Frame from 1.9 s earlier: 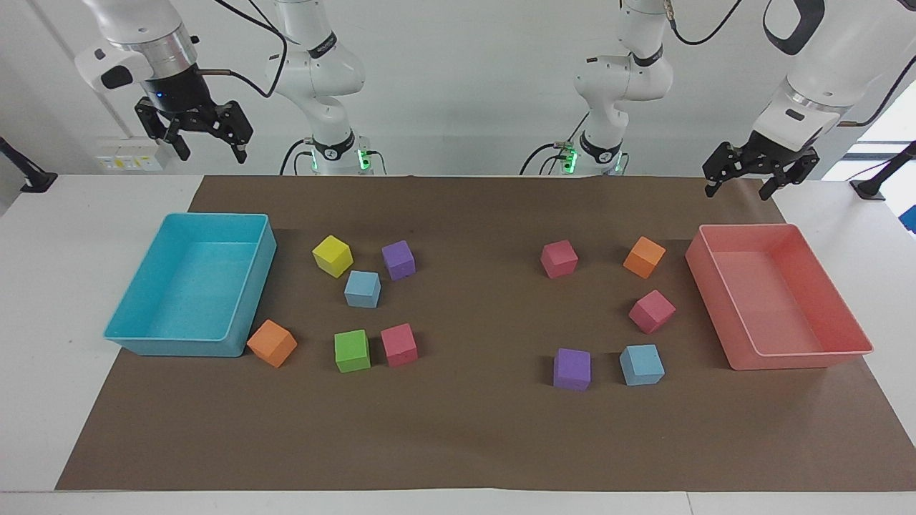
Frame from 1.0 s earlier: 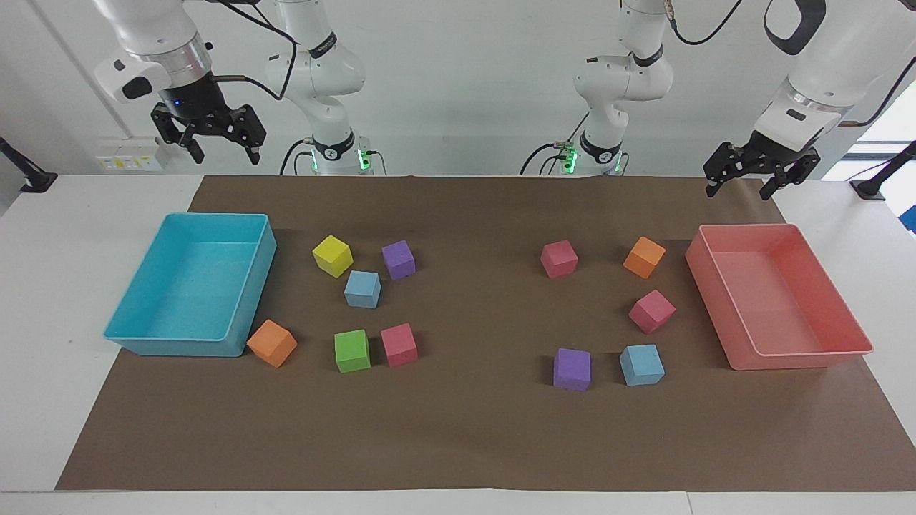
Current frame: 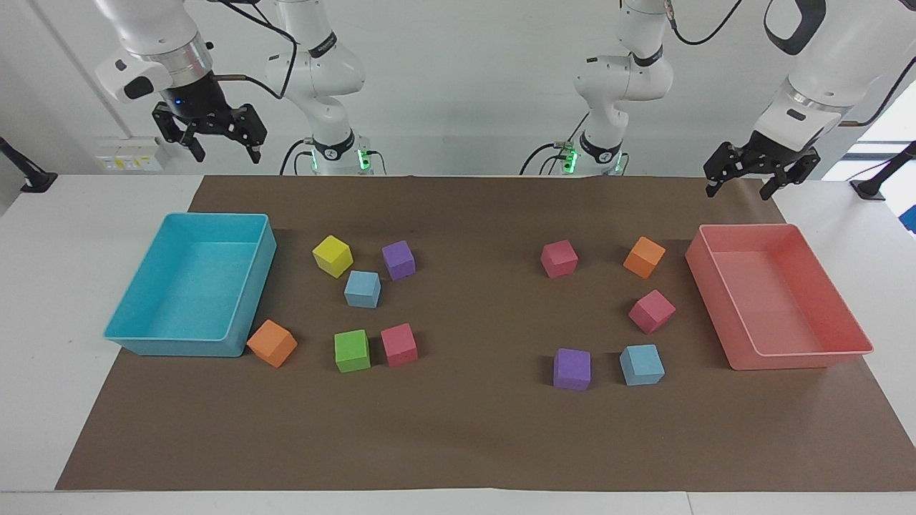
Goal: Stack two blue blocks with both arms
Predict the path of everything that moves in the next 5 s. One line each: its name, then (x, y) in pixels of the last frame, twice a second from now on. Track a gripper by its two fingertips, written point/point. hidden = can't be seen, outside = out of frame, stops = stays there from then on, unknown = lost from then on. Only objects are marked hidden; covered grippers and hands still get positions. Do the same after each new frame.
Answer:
robot's right gripper: (203, 159)/(254, 160) (209, 161)/(260, 162) (260, 199)/(307, 201) (292, 239)/(337, 244) (323, 267)/(363, 272) (336, 283)/(374, 287) (343, 292)/(380, 295) (345, 292)/(381, 296) (352, 295)/(375, 297) (351, 293)/(375, 295) (351, 278)/(379, 280)

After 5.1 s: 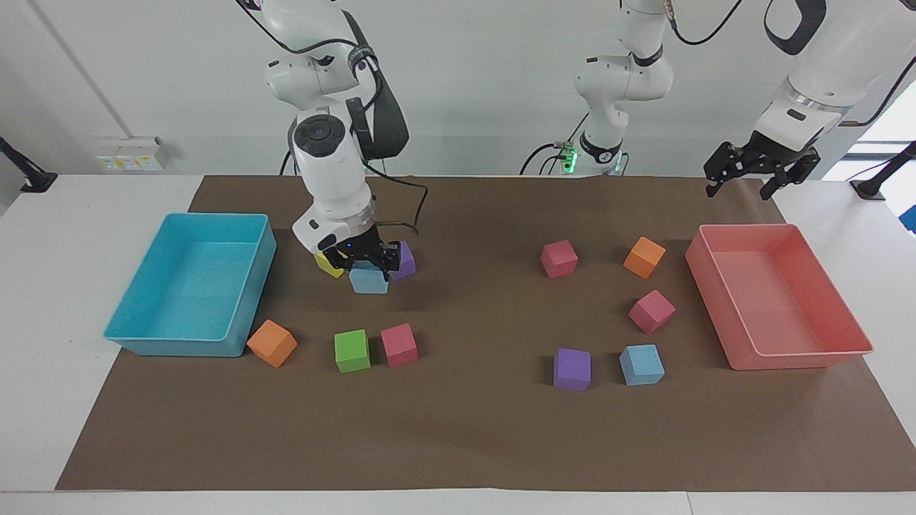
blue block: (368, 278) (424, 282) (452, 286) (473, 290) (478, 293) stops
robot's left gripper: (714, 193)/(764, 195) (714, 193)/(764, 195) (714, 193)/(764, 195) (714, 193)/(764, 195) (714, 193)/(764, 195) (714, 193)/(764, 195) (714, 193)/(764, 195) (713, 193)/(764, 195) (715, 197)/(767, 199) (708, 243)/(759, 245) (669, 302)/(717, 302)
robot's right gripper: (356, 278)/(384, 280) (411, 284)/(439, 285) (450, 292)/(476, 293) (466, 298)/(492, 298) (469, 303)/(495, 302) (468, 304)/(493, 303) (468, 304)/(493, 303) (463, 299)/(501, 297) (435, 281)/(478, 281) (385, 268)/(431, 265) (400, 281)/(440, 274)

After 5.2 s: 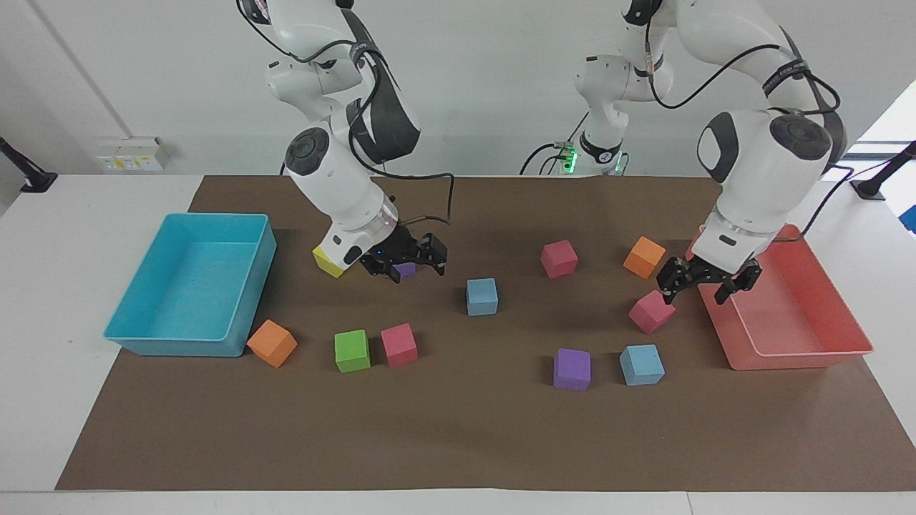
blue block: (641, 365) (641, 365) (641, 365) (641, 365) (641, 365) (641, 366) (645, 368) (631, 344) (610, 329) (557, 311) (485, 285)
robot's left gripper: (657, 323)/(704, 321) (646, 351)/(690, 349) (626, 364)/(668, 360) (622, 370)/(663, 366) (619, 367)/(660, 363) (620, 368)/(657, 365) (631, 375)/(655, 373) (633, 346)/(660, 344) (563, 325)/(589, 324) (504, 304)/(530, 302) (474, 289)/(498, 288)
robot's right gripper: (410, 282)/(447, 274) (426, 296)/(454, 288) (444, 298)/(449, 297) (445, 303)/(446, 303) stops

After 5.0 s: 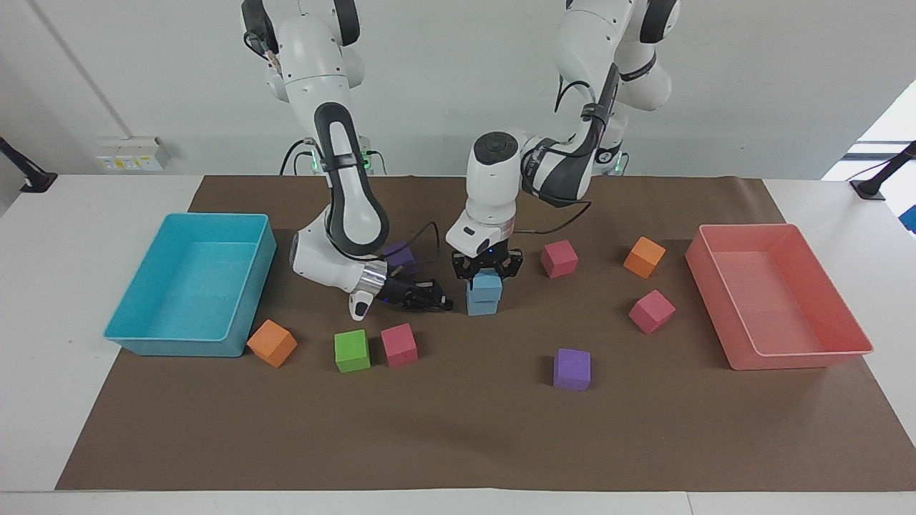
robot's left gripper: (475, 290)/(499, 288) (473, 290)/(496, 288) (473, 290)/(497, 289) (473, 290)/(497, 289) (473, 290)/(496, 289) (472, 290)/(496, 289) (471, 289)/(494, 288) (468, 289)/(496, 288) (466, 288)/(499, 287) (464, 282)/(505, 281) (507, 263)/(549, 259)

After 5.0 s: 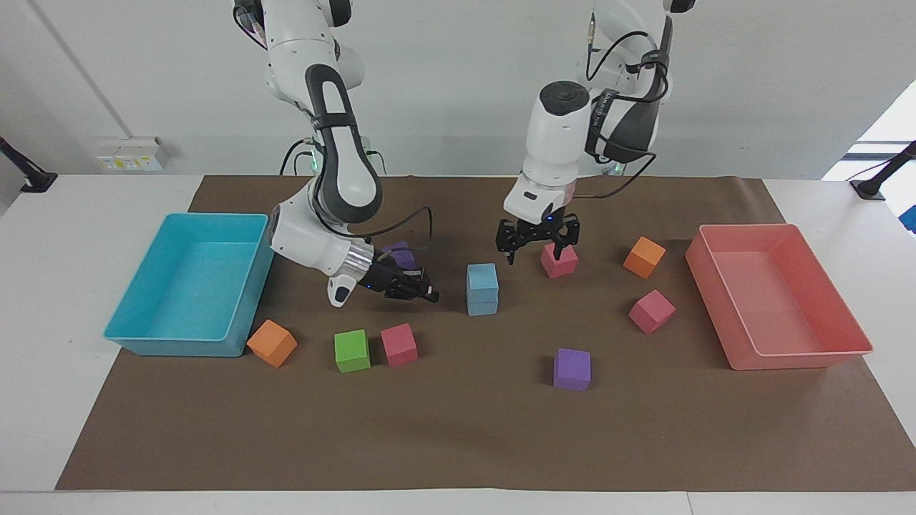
robot's left gripper: (502, 263)/(544, 259) (586, 250)/(630, 249) (646, 234)/(694, 235) (698, 209)/(749, 210) (705, 210)/(757, 212) (698, 203)/(748, 205) (698, 200)/(748, 202) (697, 204)/(747, 206) (690, 206)/(739, 207) stops
robot's right gripper: (439, 300)/(439, 300) (387, 300)/(400, 297) (323, 291)/(365, 284) (269, 262)/(317, 257) (240, 223)/(289, 220) (244, 209)/(293, 205) (216, 203)/(265, 202) (183, 176)/(235, 178) (188, 167)/(240, 169) (188, 165)/(241, 166) (200, 165)/(252, 165)

